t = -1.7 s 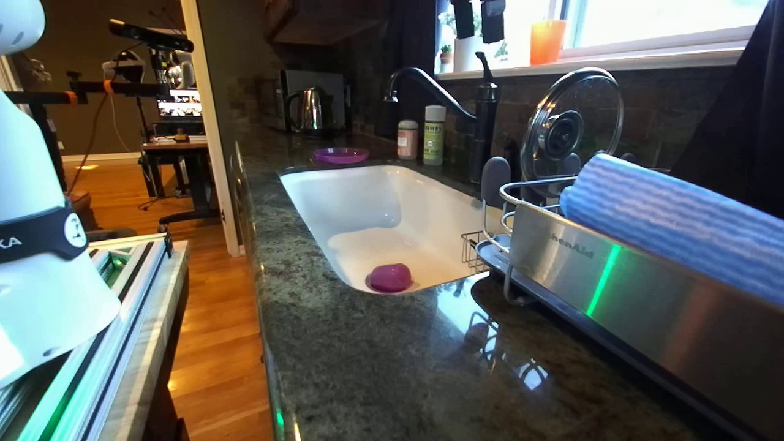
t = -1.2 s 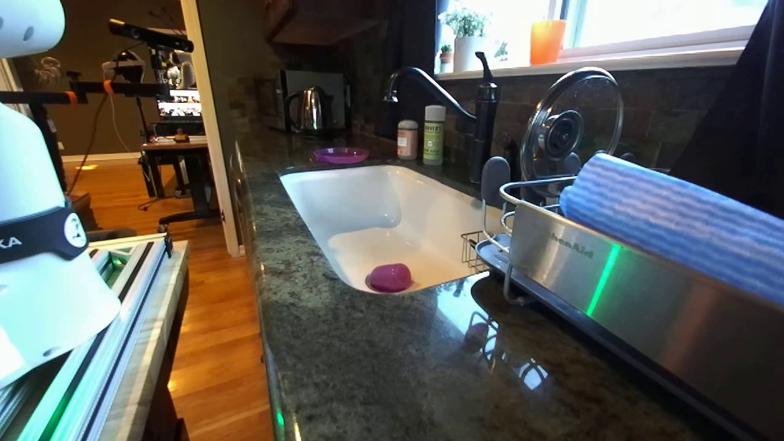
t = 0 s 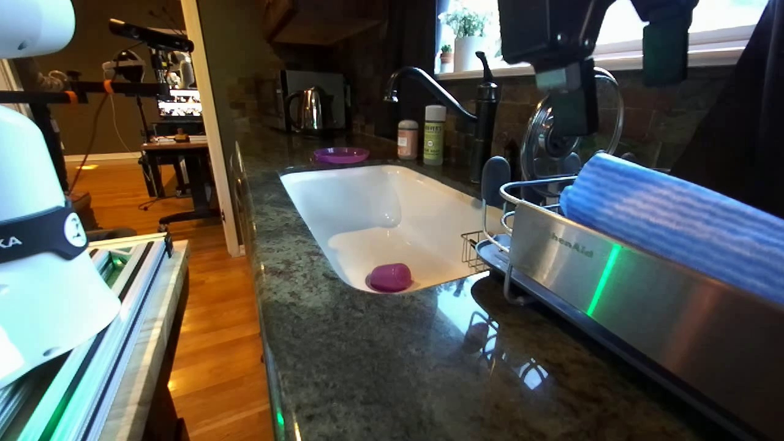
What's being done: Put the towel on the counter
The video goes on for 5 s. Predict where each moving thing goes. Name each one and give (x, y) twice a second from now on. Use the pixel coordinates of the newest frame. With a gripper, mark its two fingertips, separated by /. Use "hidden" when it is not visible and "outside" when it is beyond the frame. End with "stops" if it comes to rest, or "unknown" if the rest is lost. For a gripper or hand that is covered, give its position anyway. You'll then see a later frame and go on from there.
blue striped towel: (684, 228) (684, 228) (684, 228) (686, 226) (684, 219) (574, 225) (448, 234) (436, 303) (423, 372) (424, 354) (424, 354)
gripper: (582, 137)/(662, 90) (591, 202)/(667, 155) (618, 229)/(681, 186) (659, 229)/(677, 214) (665, 211)/(666, 210) (549, 144)/(551, 143) (405, 195)/(407, 195) (396, 282)/(398, 282) (359, 325)/(394, 321) (332, 255)/(436, 239) (259, 94)/(399, 93)

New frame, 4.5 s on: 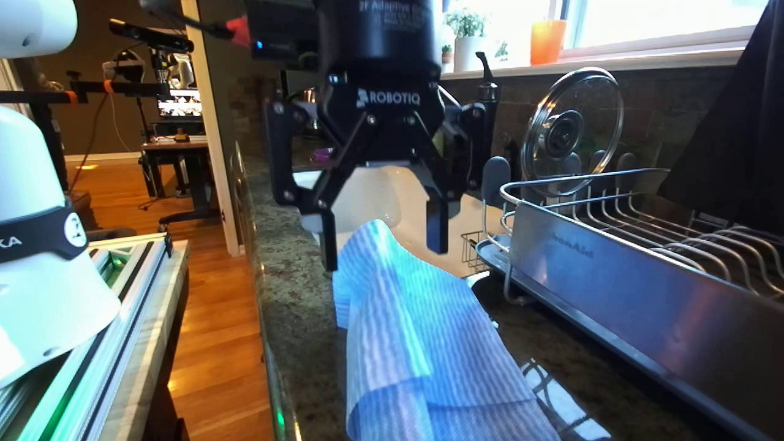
blue striped towel: (424, 354) (424, 354) (424, 354) (424, 354) (424, 354) (423, 356) (421, 358) (422, 366) stops
gripper: (337, 266)/(435, 250) (261, 102)/(401, 100) (244, 66)/(384, 66) (258, 112)/(393, 108) (292, 225)/(428, 200) (315, 300)/(444, 265) (362, 299)/(464, 266) (383, 309)/(417, 299) (368, 291)/(396, 283) (343, 229)/(423, 203) (363, 287)/(455, 249)

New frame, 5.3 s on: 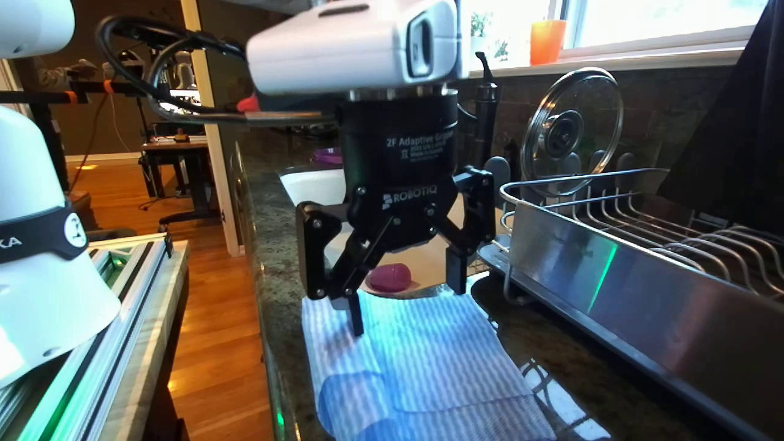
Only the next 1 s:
blue striped towel: (416, 374) (407, 371) (431, 385)
gripper: (361, 327)/(452, 291) (339, 355)/(428, 326) (361, 399)/(441, 350)

